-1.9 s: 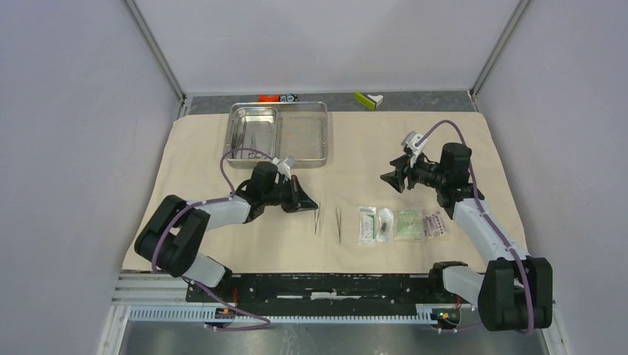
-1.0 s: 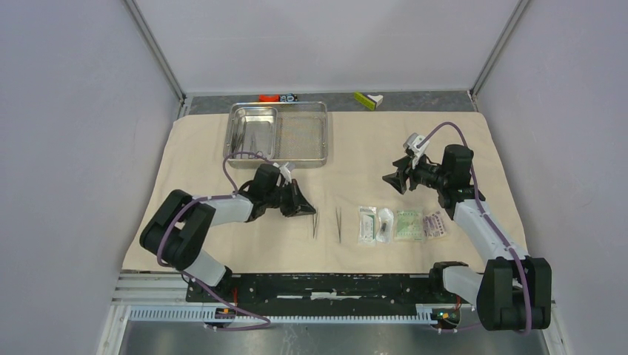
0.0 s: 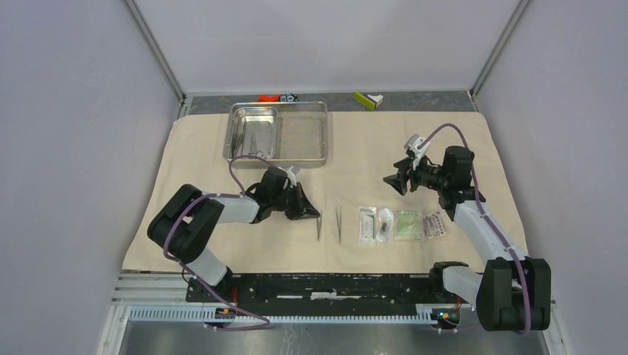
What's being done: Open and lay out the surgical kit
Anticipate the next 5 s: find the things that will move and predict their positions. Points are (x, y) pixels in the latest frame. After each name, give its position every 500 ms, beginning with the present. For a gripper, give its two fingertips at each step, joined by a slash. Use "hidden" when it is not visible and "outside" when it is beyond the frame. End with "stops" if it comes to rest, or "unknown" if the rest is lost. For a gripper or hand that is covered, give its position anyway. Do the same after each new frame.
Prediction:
robot's left gripper: (319, 214)/(319, 214) (317, 214)/(317, 214) (318, 213)/(318, 213) (319, 214)/(319, 214) (317, 215)/(319, 214) (315, 212)/(322, 209) (312, 210)/(325, 205) (309, 179)/(329, 179) (261, 133)/(283, 134) (244, 133)/(259, 137) (239, 137)/(247, 140)

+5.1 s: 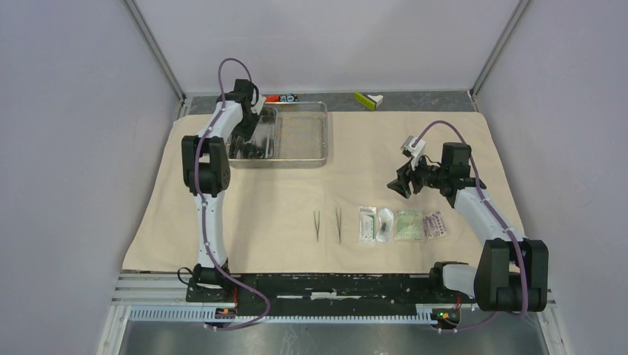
metal tweezers: (238, 137) (238, 138) (238, 141) (238, 142) (236, 136) (253, 145) (284, 168) (305, 196) (305, 223) stops
robot's left gripper: (238, 137)/(246, 141) (238, 138)/(243, 140) (242, 140)/(243, 140) (244, 140)/(244, 140) (247, 128)/(247, 128) (254, 126)/(254, 126) (303, 157)/(303, 157) (320, 195)/(320, 195) (307, 218)/(307, 218) stops
robot's right gripper: (387, 185)/(396, 171) (387, 185)/(396, 171) (387, 185)/(396, 171) (387, 185)/(396, 171) (387, 185)/(396, 171) (387, 184)/(396, 171) (366, 169)/(373, 155) (367, 168)/(376, 154) (392, 178)/(403, 165) (395, 186)/(407, 172) (397, 185)/(410, 171)

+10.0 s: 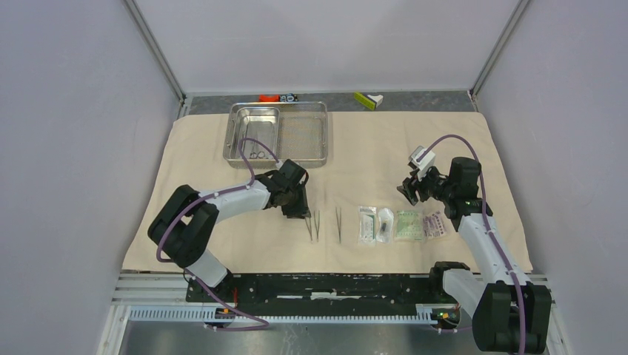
robot's left gripper: (305, 216)/(310, 215) (306, 215)/(311, 214) (306, 213)/(312, 212) (290, 172)/(303, 171) (248, 132)/(270, 134) (243, 129)/(257, 131) (241, 131)/(252, 133) (240, 134)/(250, 136) (240, 136)/(244, 137) (244, 135)/(244, 135) (245, 131)/(245, 131)

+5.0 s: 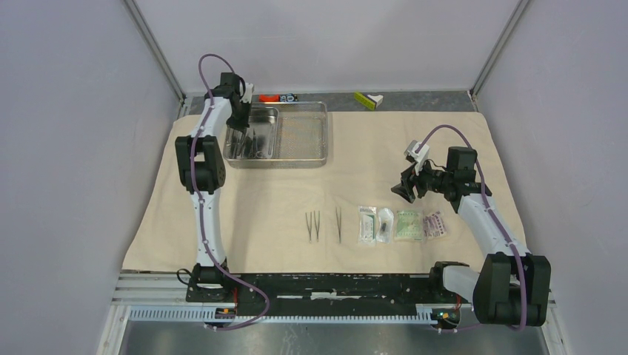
slim metal scalpel handle: (241, 140) (248, 136) (269, 136) (292, 164) (315, 191) (333, 216) (329, 220) (329, 223) (330, 227) stops
robot's left gripper: (245, 131)/(245, 131) (248, 121)/(248, 121) (282, 130)/(282, 130) (322, 177)/(322, 177) (337, 201)/(337, 201) (334, 201)/(334, 201) (329, 205)/(329, 205) (329, 210)/(329, 210) stops
robot's right gripper: (391, 188)/(401, 174) (390, 188)/(400, 173) (382, 169)/(391, 154) (359, 176)/(365, 160) (355, 177)/(361, 160) (351, 187)/(356, 171) (351, 189)/(357, 173) (360, 190)/(366, 173) (367, 190)/(374, 174) stops

